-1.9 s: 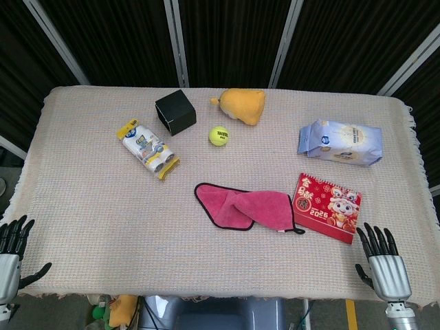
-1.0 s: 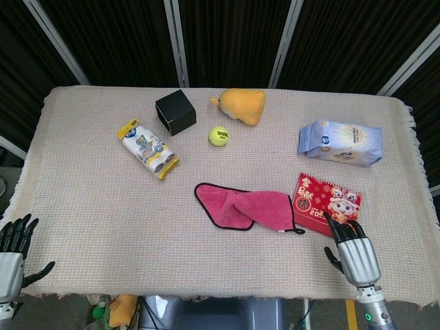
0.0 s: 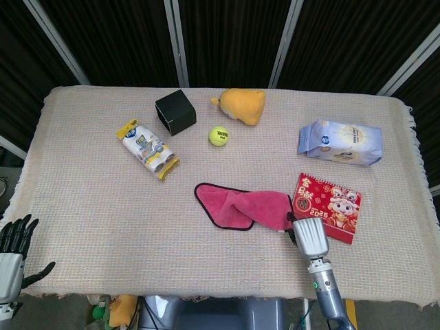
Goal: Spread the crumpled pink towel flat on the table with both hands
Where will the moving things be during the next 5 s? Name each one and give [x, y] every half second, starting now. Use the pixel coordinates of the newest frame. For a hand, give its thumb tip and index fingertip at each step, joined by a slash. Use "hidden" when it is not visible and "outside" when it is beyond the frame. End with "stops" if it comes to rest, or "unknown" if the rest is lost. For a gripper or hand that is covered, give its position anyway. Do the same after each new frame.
pink towel with black trim: [245, 208] [245, 208] [245, 208] [245, 207] [245, 207] [245, 207] [244, 207] [245, 205] [242, 200] [235, 192] [232, 190]
left robot hand: [55, 262]/[38, 219] [56, 262]/[39, 219] [56, 262]/[40, 219] [57, 262]/[40, 219] [57, 262]/[41, 219] [57, 262]/[42, 219] [59, 262]/[43, 219] [61, 262]/[47, 219] [75, 256]/[63, 211] [113, 235]/[104, 190] [148, 222]/[153, 184]
right robot hand: [288, 230]/[289, 214] [289, 235]/[289, 220] [291, 234]/[289, 210] [288, 229]/[288, 210] [287, 225]/[289, 211] [285, 224]/[288, 214] [281, 219]/[284, 209] [282, 199]/[285, 186] [275, 181]/[277, 165] [256, 168]/[258, 151] [249, 164]/[251, 146]

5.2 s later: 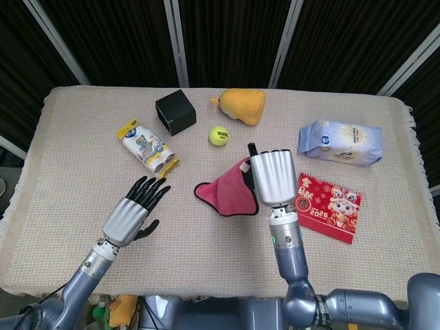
pink towel with black trim: [232, 190] [240, 190] [240, 192] [238, 192] [237, 190] [236, 191] [236, 191] [235, 193] [233, 194] [227, 197] [225, 199]
left robot hand: [158, 220]/[170, 186] [146, 219]/[155, 184] [140, 219]/[148, 184] [140, 218]/[146, 186] [147, 218]/[153, 187] [160, 219]/[176, 195] [175, 221]/[194, 203] [211, 217]/[222, 213] [236, 222]/[243, 225] [249, 221]/[252, 224] [252, 223]/[258, 228]
right robot hand: [249, 163]/[251, 145] [270, 163]/[277, 146] [265, 169]/[270, 164] [261, 169]/[267, 164] [261, 165]/[267, 160] [259, 165]/[264, 161] [257, 168]/[263, 163] [255, 170]/[261, 166] [250, 174]/[255, 169] [237, 181]/[242, 177] [235, 184]/[241, 179]

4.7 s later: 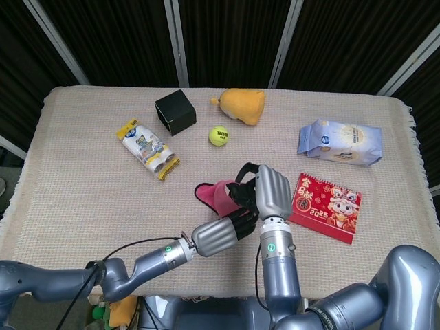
pink towel with black trim: [225, 199] [225, 198] [230, 195] [231, 190] [235, 187] [235, 186] [233, 189] stops
left robot hand: [252, 220]/[255, 224] [252, 225]/[260, 231] [241, 217]/[245, 222] [223, 208]/[230, 211] [213, 193]/[218, 191] [196, 180]/[202, 172] [192, 177]/[200, 160] [197, 182]/[208, 163] [202, 186]/[206, 179] [203, 184]/[206, 178] [203, 180]/[206, 174]
right robot hand: [232, 186]/[236, 181] [238, 183]/[243, 178] [250, 178]/[255, 173] [252, 178]/[258, 173] [251, 179]/[256, 174] [251, 180]/[255, 175] [249, 182]/[254, 178] stops

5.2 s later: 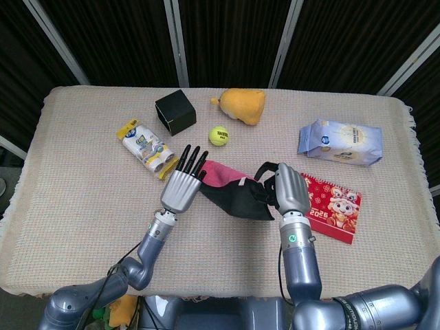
pink towel with black trim: [234, 191] [234, 191] [234, 192] [233, 194] [230, 190] [230, 182] [235, 175] [240, 147] [247, 166] [246, 176] [238, 185]
left robot hand: [203, 177]/[206, 171] [201, 174]/[203, 168] [197, 169]/[199, 162] [189, 162]/[191, 154] [180, 153]/[181, 144] [182, 143]/[184, 134] [192, 131]/[194, 123] [199, 116]/[200, 107] [209, 144]/[211, 135] [207, 178]/[210, 171] [200, 201]/[202, 193]
right robot hand: [250, 184]/[255, 179] [252, 184]/[256, 179] [259, 185]/[264, 180] [263, 185]/[268, 180] [268, 183]/[272, 179] [274, 175]/[278, 171] [280, 161]/[283, 156] [279, 139]/[283, 134] [287, 155]/[290, 151] [292, 177]/[296, 173] [297, 198]/[301, 194]

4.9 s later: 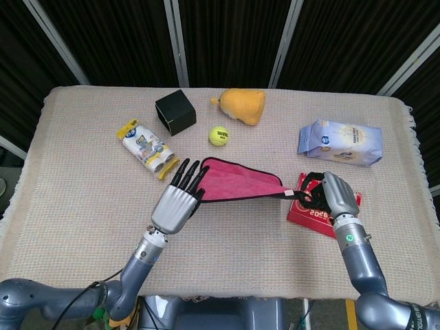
pink towel with black trim: [238, 183] [239, 192] [245, 203] [254, 212] stops
left robot hand: [201, 197]/[203, 190] [195, 214]/[197, 206] [187, 231]/[194, 217] [178, 248]/[195, 223] [177, 247]/[196, 220] [158, 250]/[175, 210] [142, 253]/[163, 212] [167, 232]/[189, 218] [208, 229]/[226, 222] [241, 241]/[258, 234] [247, 249]/[265, 243]
right robot hand: [297, 195]/[301, 190] [298, 212]/[301, 208] [303, 232]/[306, 217] [313, 254]/[316, 221] [314, 244]/[313, 211] [326, 234]/[329, 195] [346, 237]/[352, 198] [350, 237]/[358, 198] [354, 235]/[364, 197] [357, 234]/[368, 196] [359, 234]/[371, 196]

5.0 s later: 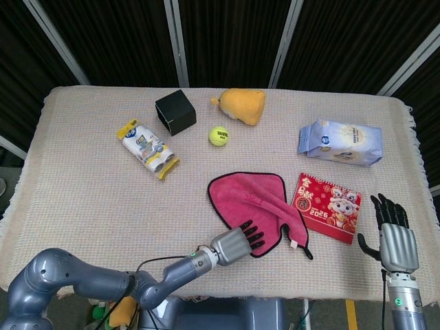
pink towel with black trim: [254, 212] [254, 214] [252, 217] [250, 219] [246, 222] [242, 224] stops
left robot hand: [247, 249]/[265, 243] [242, 255]/[258, 249] [225, 259]/[242, 254] [215, 265]/[232, 259] [202, 268]/[221, 263] [193, 264]/[212, 258] [185, 246]/[210, 227] [169, 229]/[192, 207] [180, 212]/[200, 195] [187, 207]/[204, 192] [182, 205]/[198, 189]

